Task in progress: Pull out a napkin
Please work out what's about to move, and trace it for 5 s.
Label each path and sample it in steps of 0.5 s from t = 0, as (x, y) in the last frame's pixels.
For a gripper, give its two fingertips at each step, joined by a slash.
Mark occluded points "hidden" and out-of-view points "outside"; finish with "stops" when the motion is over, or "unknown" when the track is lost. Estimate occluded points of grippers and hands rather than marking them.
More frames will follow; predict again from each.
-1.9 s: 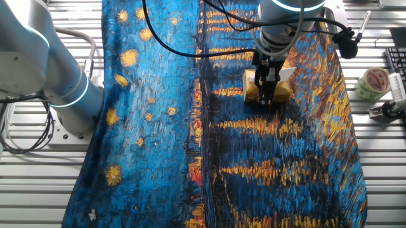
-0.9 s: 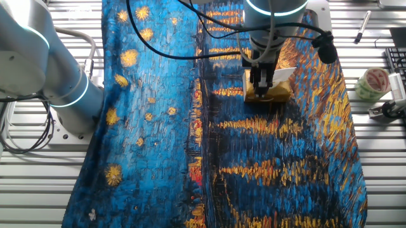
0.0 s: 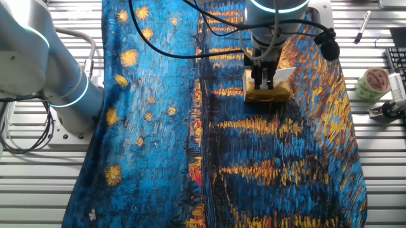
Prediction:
gripper: (259, 86)/(259, 86) (261, 85)/(261, 85) (260, 82)/(260, 84) (260, 78)/(260, 84) (260, 76)/(260, 83) (260, 75)/(260, 81) (262, 74)/(262, 80) (265, 72)/(265, 78) (267, 72)/(267, 78) (271, 69)/(271, 75) (271, 71)/(271, 77)

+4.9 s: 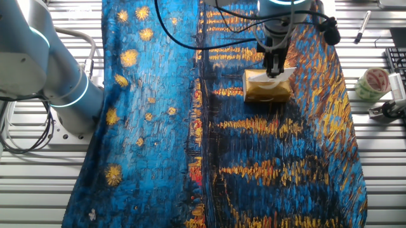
gripper: (271, 70)/(271, 76) (270, 71)/(270, 77) (270, 72)/(270, 78) (272, 71)/(272, 77) (272, 73)/(272, 75) (272, 74)/(272, 74) (271, 74)/(271, 74) (272, 73)/(272, 73) (272, 71)/(272, 71) (273, 70)/(273, 70) (273, 68)/(273, 68)

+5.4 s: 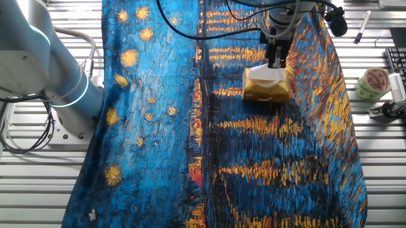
gripper: (273, 67)/(273, 67) (273, 66)/(273, 66) (273, 65)/(273, 65) (273, 63)/(273, 63) (273, 62)/(273, 62) (273, 61)/(273, 61) (272, 60)/(272, 60) (272, 59)/(272, 59) stops

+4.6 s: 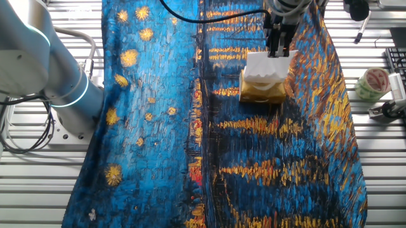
white paper napkin: (268, 67) (268, 66) (269, 65) (269, 65) (269, 65) (267, 65) (267, 64) (265, 65) (263, 69) (260, 73) (257, 79)
gripper: (271, 57)/(271, 57) (271, 56)/(271, 56) (271, 54)/(271, 54) (273, 52)/(273, 52) (272, 52)/(272, 52) (273, 51)/(273, 51) (274, 49)/(274, 49) (273, 50)/(273, 50) (268, 56)/(268, 56) (267, 58)/(267, 58) (261, 65)/(261, 65)

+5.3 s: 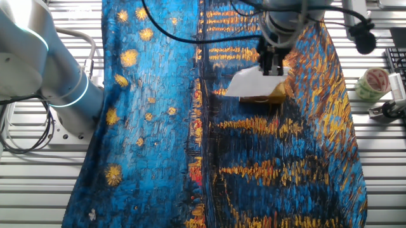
white paper napkin: (257, 82) (260, 86) (262, 91) (262, 96) (261, 100) (261, 104) (261, 106) stops
gripper: (263, 70)/(263, 70) (263, 75)/(263, 75) (266, 82)/(266, 82) (265, 88)/(265, 88) (265, 94)/(265, 94) (265, 97)/(265, 97) (263, 97)/(263, 97) (264, 97)/(264, 97) (264, 98)/(264, 98) (263, 100)/(263, 100) (262, 97)/(263, 104)

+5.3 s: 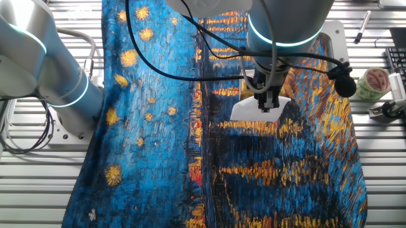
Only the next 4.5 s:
gripper: (262, 97)/(263, 104) (262, 91)/(263, 110) (261, 94)/(262, 107) (261, 100)/(261, 101) (261, 92)/(262, 109) (260, 85)/(263, 114) (260, 85)/(263, 115) (260, 88)/(262, 113) (261, 97)/(261, 105) (261, 99)/(261, 103)

